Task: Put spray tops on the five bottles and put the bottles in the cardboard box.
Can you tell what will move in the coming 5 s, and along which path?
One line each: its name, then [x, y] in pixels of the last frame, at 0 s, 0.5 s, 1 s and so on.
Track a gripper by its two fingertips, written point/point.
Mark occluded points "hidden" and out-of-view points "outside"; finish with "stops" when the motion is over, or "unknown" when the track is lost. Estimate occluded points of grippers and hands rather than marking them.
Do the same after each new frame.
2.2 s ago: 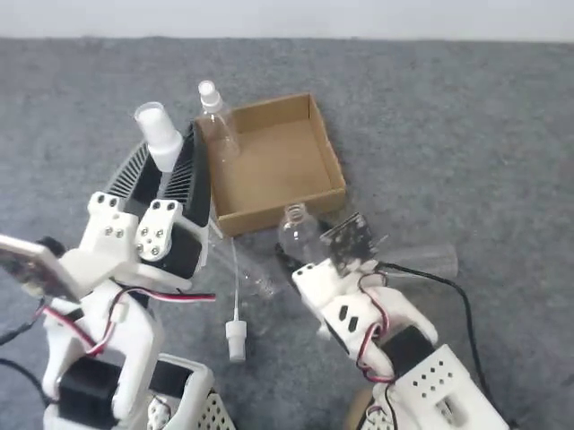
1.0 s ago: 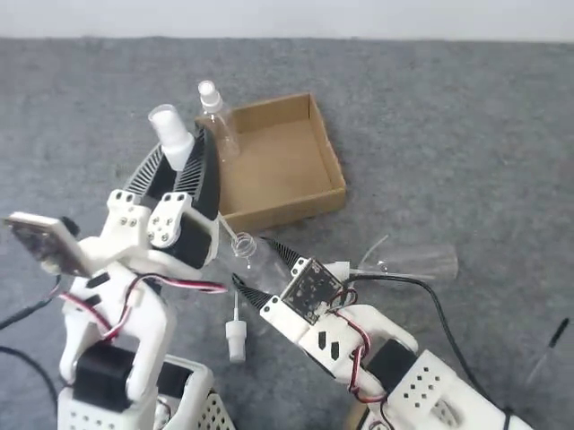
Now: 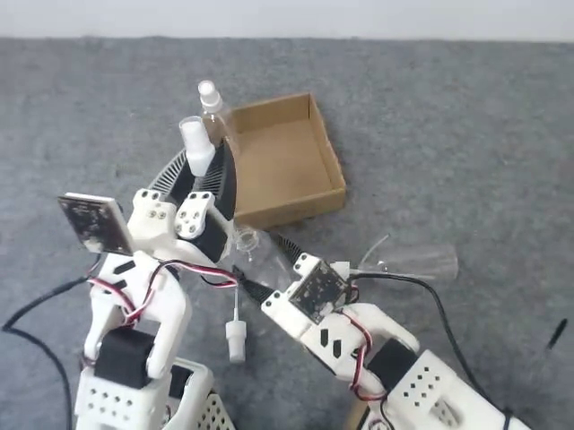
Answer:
white spray top: [199, 151] [222, 160] [247, 176] [260, 194] [270, 211] [269, 211] [262, 214] [267, 216] [273, 218] [265, 219] [268, 221]
clear plastic bottle: [266, 262] [279, 252] [286, 250] [287, 251] [288, 253] [287, 253] [281, 256] stops
left gripper: [195, 143]/[225, 137] [216, 152]/[246, 149] [236, 165]/[272, 163] [243, 170]/[276, 170] [248, 168]/[267, 172] [199, 148]/[215, 152] [194, 153]/[210, 154] [218, 165]/[234, 167] [235, 173]/[251, 176] [214, 168]/[229, 169] [230, 169]/[245, 172]
right gripper: [233, 266]/[268, 231] [246, 257]/[281, 220] [252, 255]/[287, 215] [255, 254]/[289, 216] [257, 254]/[291, 219] [257, 251]/[291, 219] [251, 255]/[285, 223] stops

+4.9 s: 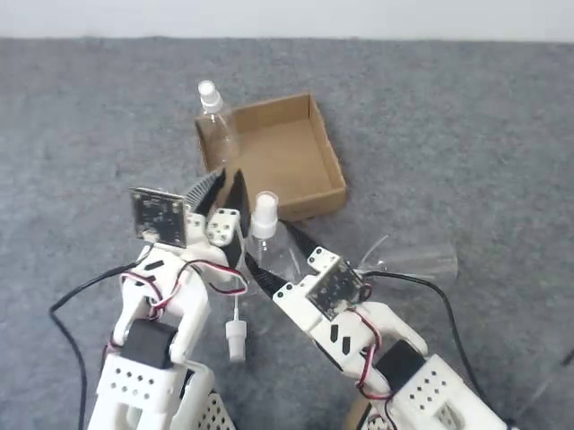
white spray top: [264, 219] [286, 232] [297, 234] [302, 238] [302, 240] [301, 242] [305, 240] [298, 213] [289, 180] [280, 147] [258, 136]
clear plastic bottle: [274, 255] [287, 263] [293, 261] [293, 259] [293, 257] [292, 256] [295, 255] [290, 233] [282, 205] [274, 178] [259, 169]
left gripper: [224, 167]/[239, 168] [255, 180]/[269, 185] [267, 186]/[281, 192] [273, 189]/[287, 196] [228, 172]/[243, 176] [145, 185]/[161, 188] [124, 219]/[141, 218] [124, 226]/[141, 225] stops
right gripper: [244, 252]/[281, 219] [257, 261]/[298, 225] [264, 260]/[307, 224] [264, 259]/[308, 226] [264, 255]/[309, 228] [264, 254]/[310, 229] [267, 251]/[315, 228] [262, 230]/[310, 208] [254, 205]/[302, 183] [247, 180]/[294, 159] [237, 175]/[279, 150]

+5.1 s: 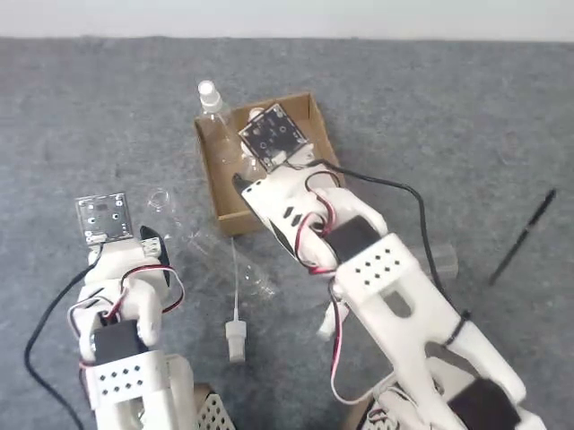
white spray top: [254, 133] [249, 130] [245, 126] [238, 112] [225, 103] [217, 109] [218, 120] [219, 123] [221, 123] stops
clear plastic bottle: [256, 167] [251, 162] [247, 158] [240, 145] [228, 135] [221, 141] [224, 154] [226, 157] [227, 158] stops
right gripper: [235, 174]/[276, 149] [230, 170]/[271, 145] [226, 166]/[266, 142] [219, 153]/[260, 129] [206, 143]/[246, 120] [198, 147]/[238, 125] [198, 157]/[239, 136] [199, 157]/[241, 139] [202, 157]/[243, 140] [207, 165]/[249, 140] [213, 177]/[258, 141]

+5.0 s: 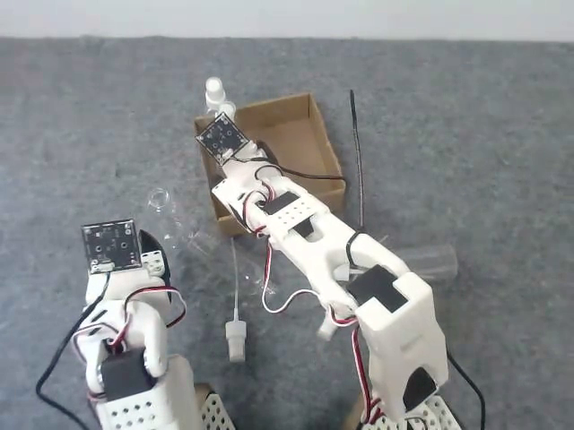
left gripper: [123, 231]/[141, 229] [123, 231]/[141, 229] [123, 231]/[141, 229] [123, 231]/[141, 229] [123, 231]/[141, 229] [123, 231]/[141, 229] [91, 244]/[108, 238] [38, 264]/[52, 254] stops
right gripper: [213, 177]/[258, 141] [217, 184]/[265, 145] [222, 186]/[269, 150] [235, 193]/[283, 158] [251, 202]/[299, 167] [280, 236]/[327, 197] [268, 254]/[313, 212] [228, 256]/[267, 213] [177, 244]/[221, 195] [159, 233]/[202, 187] [152, 230]/[194, 185]

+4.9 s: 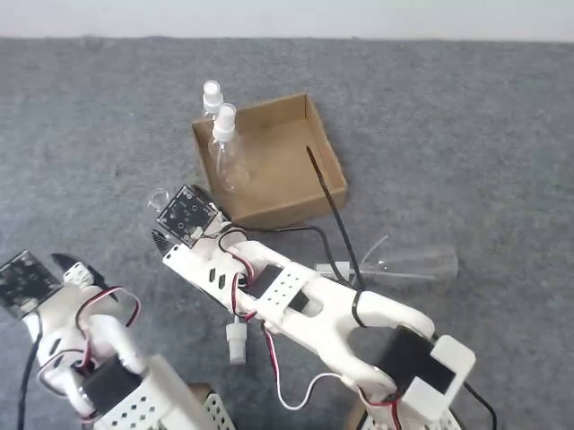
clear plastic bottle: [170, 221] [170, 221] [170, 221] [168, 220] [168, 218] [175, 212] [191, 212] [228, 228] [270, 238] hidden hidden
left gripper: [38, 264]/[51, 254] [38, 264]/[51, 254] [38, 264]/[51, 254] [38, 264]/[51, 254] [38, 264]/[51, 254] [38, 264]/[51, 254] [38, 264]/[51, 254] [38, 264]/[51, 254] [42, 261]/[57, 250] [62, 249]/[77, 240] [102, 231]/[118, 227]
right gripper: [152, 230]/[195, 185] [152, 231]/[192, 187] [143, 222]/[183, 182] [143, 222]/[182, 189] [144, 221]/[183, 194] [152, 221]/[191, 192] [167, 221]/[207, 191] [204, 242]/[246, 208] [281, 256]/[326, 225] [359, 267]/[407, 244] [411, 280]/[457, 261]

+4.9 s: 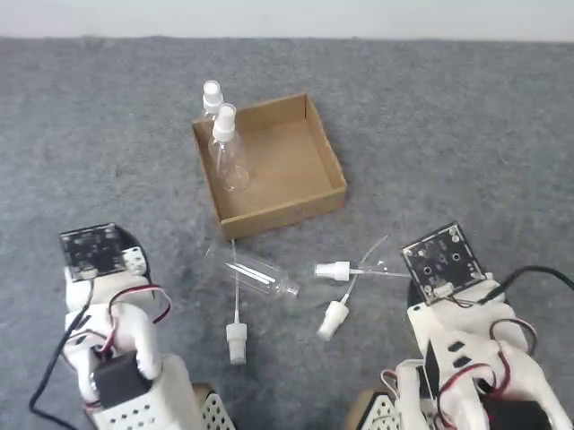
white spray top: [237, 331] [237, 331] [237, 331] [237, 331] [237, 331] [237, 331] [237, 331] [249, 336] [256, 335] [258, 333] hidden
left gripper: [100, 231]/[116, 225] [109, 232]/[125, 235] [123, 244]/[134, 254] [172, 278]/[174, 296] [206, 307]/[199, 328] [219, 313]/[209, 336] [232, 319]/[219, 343] [247, 321]/[236, 348] [251, 320]/[248, 348] [250, 321]/[257, 350] [253, 321]/[260, 340]
right gripper: [412, 279]/[457, 261] [411, 282]/[455, 261] [429, 281]/[471, 266] [448, 288]/[488, 275] [444, 295]/[485, 279] stops

